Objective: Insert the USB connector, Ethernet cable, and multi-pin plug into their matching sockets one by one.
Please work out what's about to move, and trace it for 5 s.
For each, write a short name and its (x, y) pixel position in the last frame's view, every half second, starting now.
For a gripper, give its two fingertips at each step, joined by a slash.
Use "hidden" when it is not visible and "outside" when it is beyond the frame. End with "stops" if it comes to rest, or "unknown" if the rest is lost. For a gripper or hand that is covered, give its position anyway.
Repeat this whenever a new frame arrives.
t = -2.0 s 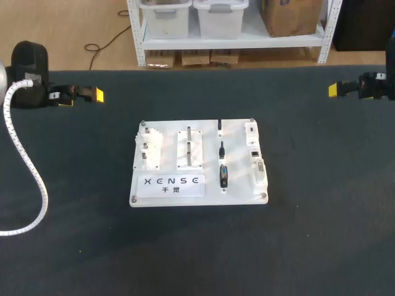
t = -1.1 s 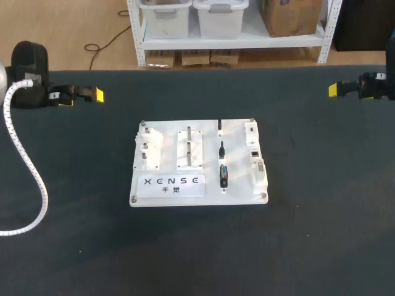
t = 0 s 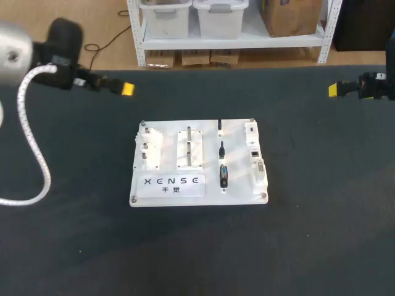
robot's left gripper: (105, 82)/(130, 91) (139, 106)/(152, 129) (143, 110)/(139, 141) (150, 122)/(139, 150) (156, 119)/(153, 145) (157, 112)/(158, 139) (158, 110)/(162, 136) stops

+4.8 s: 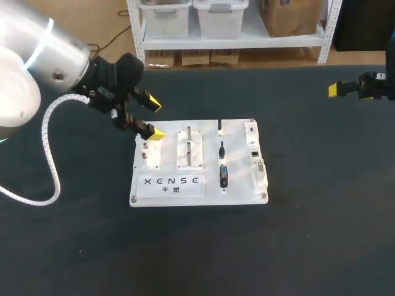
robot's right gripper: (331, 93)/(359, 94) (331, 93)/(359, 94) (331, 93)/(359, 94) (331, 93)/(359, 94) (285, 84)/(317, 83) (228, 107)/(264, 106) (210, 119)/(246, 117) (207, 118)/(243, 118) (212, 118)/(248, 119) (209, 117)/(244, 117) (205, 124)/(239, 123)

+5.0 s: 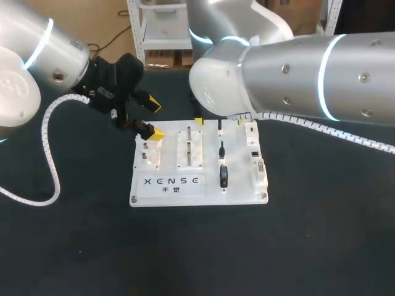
small black USB connector: (220, 125) (220, 125) (220, 125) (235, 121) (249, 120) (253, 123) (253, 124) (253, 125) (253, 125) (252, 125) hidden
robot's right gripper: (205, 124)/(239, 123) (216, 127)/(230, 127) (219, 126)/(222, 126) (230, 115)/(233, 115) (250, 123)/(253, 122) (252, 126)/(256, 126) (252, 127)/(256, 127) (253, 130)/(256, 130) (250, 116)/(264, 116) (234, 115)/(269, 113) (210, 133)/(247, 132)

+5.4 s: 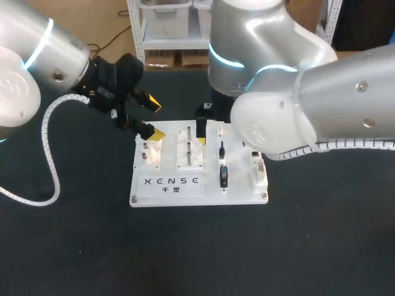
black Ethernet plug: (222, 150) (222, 150) (222, 150) (222, 150) (222, 150) (222, 147) (231, 144) (250, 141) (253, 143) (255, 144) (256, 145)
robot's right gripper: (207, 143)/(244, 143) (209, 142)/(246, 143) (210, 141)/(247, 142) (203, 145)/(239, 145) (209, 152)/(239, 150) (221, 153)/(226, 152) (226, 144)/(232, 144) (251, 145)/(257, 145) (256, 147)/(262, 148) (255, 147)/(260, 147) (255, 150)/(261, 150)

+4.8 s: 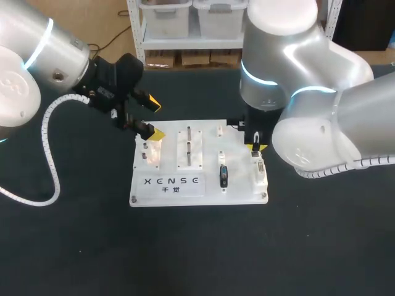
black multi-pin plug: (223, 176) (223, 176) (223, 176) (223, 176) (223, 176) (224, 175) (225, 171) (243, 158) (255, 158) (263, 161) (262, 161)
robot's right gripper: (254, 148)/(260, 148) (252, 148)/(259, 148) (224, 140)/(257, 140) (209, 167)/(248, 167) (212, 176)/(241, 177) (220, 179)/(232, 179) (223, 175)/(230, 175) (239, 157)/(246, 157) (260, 162)/(267, 162) stops

